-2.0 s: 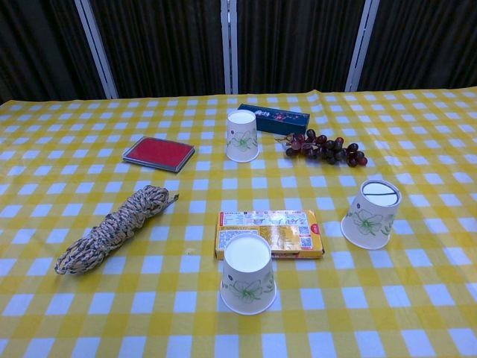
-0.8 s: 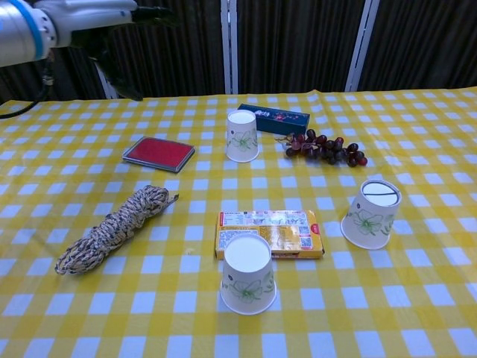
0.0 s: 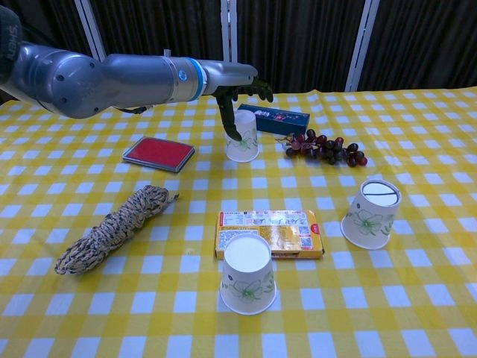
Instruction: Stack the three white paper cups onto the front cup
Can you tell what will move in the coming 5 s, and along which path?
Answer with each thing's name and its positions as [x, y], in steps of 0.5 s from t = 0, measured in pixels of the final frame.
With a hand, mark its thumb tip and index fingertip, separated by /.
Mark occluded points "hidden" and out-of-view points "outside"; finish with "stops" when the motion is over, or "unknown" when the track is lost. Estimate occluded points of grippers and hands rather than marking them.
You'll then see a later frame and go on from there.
white paper cup with green flowers: [242, 136] [240, 140] [243, 131] [244, 108] [219, 111] [203, 175] [221, 209] [239, 226] [248, 249] [247, 266] [247, 266]
left robot hand: [239, 139]/[271, 101] [243, 145]/[262, 119] [247, 133]/[260, 114] [246, 110]/[262, 87] [214, 115]/[238, 88] [187, 184]/[232, 151] [202, 223]/[251, 189] [224, 241]/[269, 209] [230, 263]/[290, 224] [202, 240]/[297, 164] [115, 168]/[173, 73]

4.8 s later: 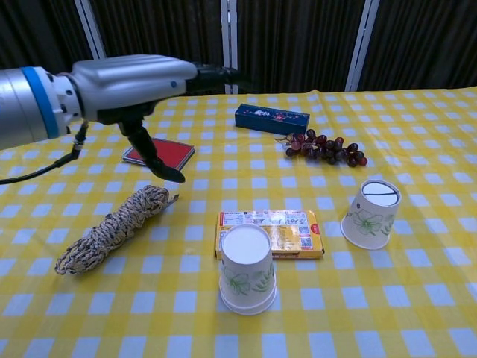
white paper cup with black-marked base: [371, 215] [371, 215] [371, 215] [371, 215] [371, 215] [378, 217] [370, 184] [338, 205] [279, 219] [253, 226] [250, 246]
left robot hand: [183, 180]/[255, 89] [13, 149]/[51, 49] outside outside outside outside outside outside outside outside outside
right robot hand: outside outside outside [431, 208]/[361, 135] [402, 230]/[333, 167] [395, 218]/[361, 193] [393, 184]/[352, 163] [367, 207]/[310, 175] [304, 222]/[247, 194] [279, 230]/[212, 202] [327, 211]/[238, 153]

